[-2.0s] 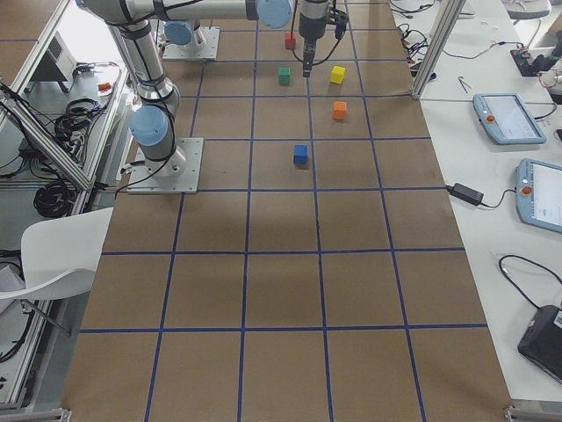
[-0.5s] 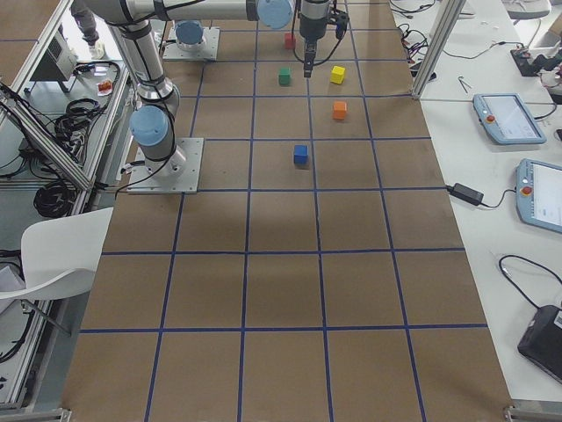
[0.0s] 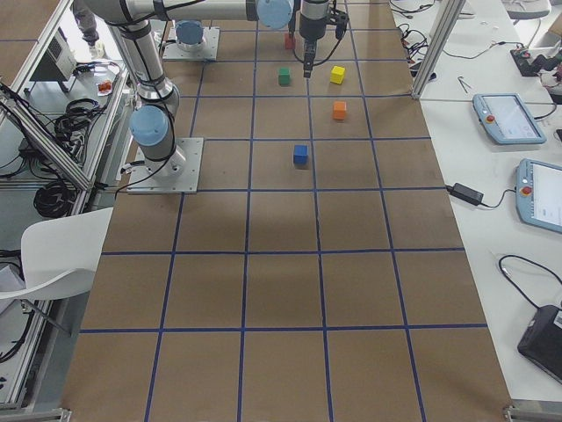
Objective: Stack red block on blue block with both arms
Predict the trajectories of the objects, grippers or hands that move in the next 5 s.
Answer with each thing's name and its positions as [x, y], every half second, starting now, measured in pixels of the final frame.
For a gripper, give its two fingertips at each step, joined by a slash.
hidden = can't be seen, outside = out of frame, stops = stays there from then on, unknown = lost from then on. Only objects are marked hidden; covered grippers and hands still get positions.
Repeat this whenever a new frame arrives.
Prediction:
red block: [291, 40] [292, 39] [293, 38] [295, 46] [299, 60] [303, 73] [300, 89] [296, 105] stops
robot's left gripper: [289, 30]/[290, 39] [287, 34]/[288, 43] [288, 37]/[288, 43] [298, 30]/[298, 36] [307, 38]/[307, 44] [301, 67]/[302, 74] [297, 89]/[297, 97] [294, 96]/[294, 104] [296, 80]/[297, 93] [306, 42]/[308, 53] [303, 8]/[304, 18]
robot's right gripper: [310, 59]/[307, 77] [309, 60]/[307, 77] [309, 60]/[307, 77] [310, 60]/[307, 77] [309, 60]/[307, 78] [309, 60]/[307, 78] [309, 60]/[308, 78] [310, 60]/[308, 78] [309, 60]/[307, 78] [305, 61]/[302, 79] [300, 75]/[297, 91]

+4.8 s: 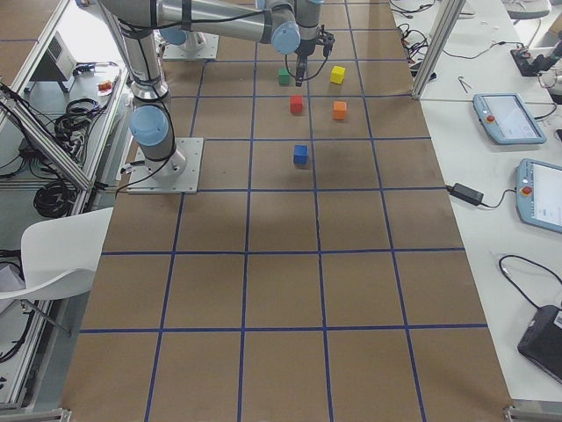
red block: [296, 105] [296, 105] [296, 105] [296, 105] [298, 108] [300, 111] [302, 128] [301, 138] [300, 143] stops
robot's left gripper: [305, 16]/[307, 27] outside/[300, 6] outside/[294, 4] stops
robot's right gripper: [301, 68]/[299, 85] [299, 89]/[296, 105] [298, 91]/[295, 107] [301, 94]/[299, 109] [305, 100]/[303, 109] [306, 104]/[306, 113] [310, 122]/[310, 132] [310, 133]/[310, 144] [308, 136]/[308, 147] stops

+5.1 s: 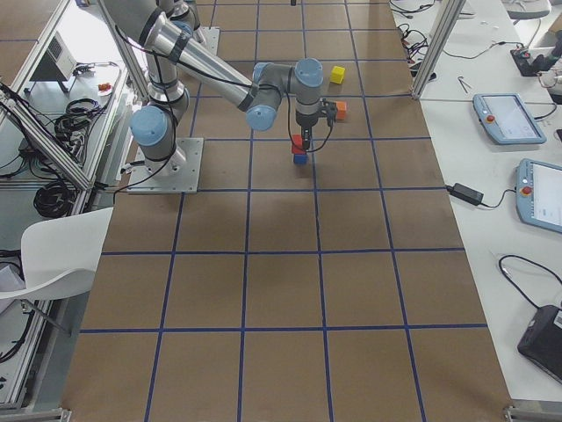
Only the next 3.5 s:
robot's right gripper: [306, 138]/[306, 149] [307, 138]/[306, 149] [308, 139]/[307, 150] [308, 135]/[307, 152] [314, 121]/[314, 140] [304, 70]/[303, 87] [302, 54]/[301, 71] [307, 58]/[304, 76]

